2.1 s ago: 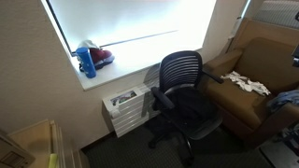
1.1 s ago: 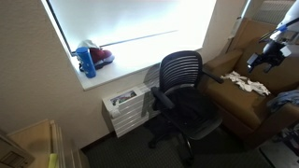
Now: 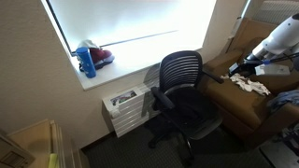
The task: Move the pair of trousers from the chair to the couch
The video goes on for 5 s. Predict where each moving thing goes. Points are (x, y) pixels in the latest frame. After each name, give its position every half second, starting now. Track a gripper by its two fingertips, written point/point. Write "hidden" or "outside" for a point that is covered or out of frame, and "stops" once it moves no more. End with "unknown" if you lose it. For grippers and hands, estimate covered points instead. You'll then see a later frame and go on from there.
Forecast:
gripper: (243, 76)/(230, 75) (242, 78)/(229, 78) (239, 82)/(226, 82) (238, 82)/(225, 83) (233, 85)/(220, 88) (232, 85)/(219, 88) (230, 93)/(217, 97) (220, 103)/(210, 105) (218, 101)/(207, 103) (213, 108)/(203, 109) (212, 107)/(202, 107)

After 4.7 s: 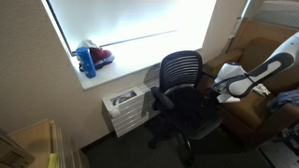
black trousers: (191, 104) (191, 104) (191, 104) (191, 104) (191, 104) (190, 103) (190, 103) (188, 98) (192, 86) (205, 67) (217, 58)
gripper: (213, 108)/(203, 108) (212, 107)/(202, 108) (212, 108)/(202, 109) (214, 104)/(204, 106) (215, 103)/(205, 104) (212, 103)/(207, 104) (207, 106)/(207, 106) (196, 89)/(196, 89) (201, 57)/(201, 57) (231, 14)/(231, 13) outside

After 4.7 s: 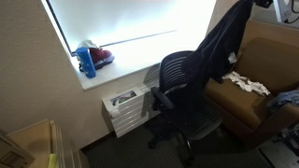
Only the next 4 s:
black trousers: (211, 59) (220, 57) (234, 41) (251, 45) (263, 52) (270, 55) (277, 58) (272, 54) (260, 59)
gripper: outside outside outside outside outside outside outside outside (288, 19)/(288, 19)

